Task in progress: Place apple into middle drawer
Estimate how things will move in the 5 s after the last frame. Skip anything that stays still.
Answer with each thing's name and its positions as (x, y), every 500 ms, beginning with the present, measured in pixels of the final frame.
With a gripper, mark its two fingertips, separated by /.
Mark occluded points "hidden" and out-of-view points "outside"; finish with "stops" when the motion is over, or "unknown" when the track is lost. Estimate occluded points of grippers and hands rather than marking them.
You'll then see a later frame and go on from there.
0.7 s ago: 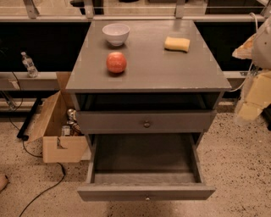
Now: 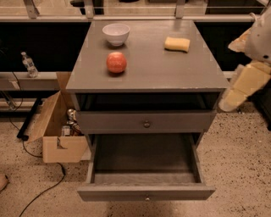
red apple: (116, 62) (116, 62) (116, 62) (116, 62) (116, 62) (116, 62) (116, 62) (116, 62) (116, 62) (115, 63) (123, 64)
robot gripper with yellow fingers: (224, 107)/(230, 47) (208, 95)/(219, 42) (191, 84)/(208, 38) (170, 72)/(190, 34) (141, 63)/(162, 31) (119, 62)/(138, 33) (107, 65)/(124, 36) (102, 69)/(118, 40) (101, 72)/(116, 44) (105, 70)/(114, 54) (116, 70)/(123, 56)

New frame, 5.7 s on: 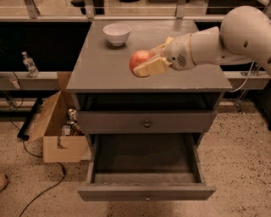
red apple: (142, 64) (142, 77) (146, 101) (148, 124) (147, 135) (151, 140) (155, 149) (158, 157) (156, 159) (153, 160) (151, 160)
robot gripper with yellow fingers: (136, 72)/(142, 56) (137, 86)/(142, 69) (139, 111)/(144, 94) (140, 133)/(146, 117) (139, 144)/(146, 128) (143, 149)/(150, 133) (148, 156)/(154, 142) (151, 164)/(157, 150) (149, 165)/(155, 153) (147, 165)/(153, 154) (145, 165)/(150, 155)

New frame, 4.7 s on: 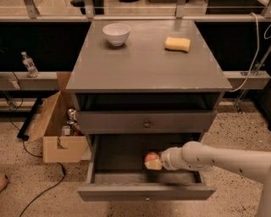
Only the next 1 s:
red apple: (152, 160) (150, 163) (147, 174)
robot gripper with yellow fingers: (147, 165)/(152, 154) (144, 166)/(151, 154) (143, 170)/(152, 154)

